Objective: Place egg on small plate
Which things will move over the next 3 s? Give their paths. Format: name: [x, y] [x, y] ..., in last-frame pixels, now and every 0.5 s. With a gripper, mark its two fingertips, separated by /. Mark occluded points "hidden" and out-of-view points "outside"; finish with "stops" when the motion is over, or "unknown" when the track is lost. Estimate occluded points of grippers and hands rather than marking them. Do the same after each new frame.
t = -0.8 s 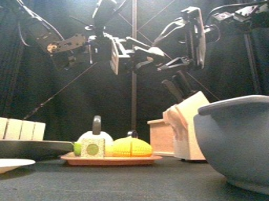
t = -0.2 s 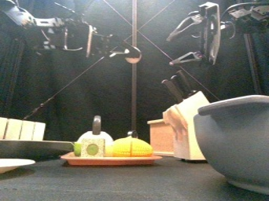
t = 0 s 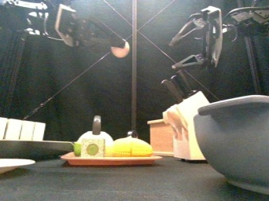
light brown egg: [120, 49] [69, 64] [28, 83] [18, 104] [9, 125] [0, 146] [0, 145]
robot's left gripper: [112, 39]/[106, 33] [72, 59]/[46, 42] [40, 86]/[14, 61] [22, 98]/outside [11, 123]/outside [8, 133]/outside [11, 124]/outside
robot's right gripper: [175, 44]/[177, 66] [175, 44]/[178, 67] [174, 48]/[179, 70] [173, 50]/[179, 72] stops

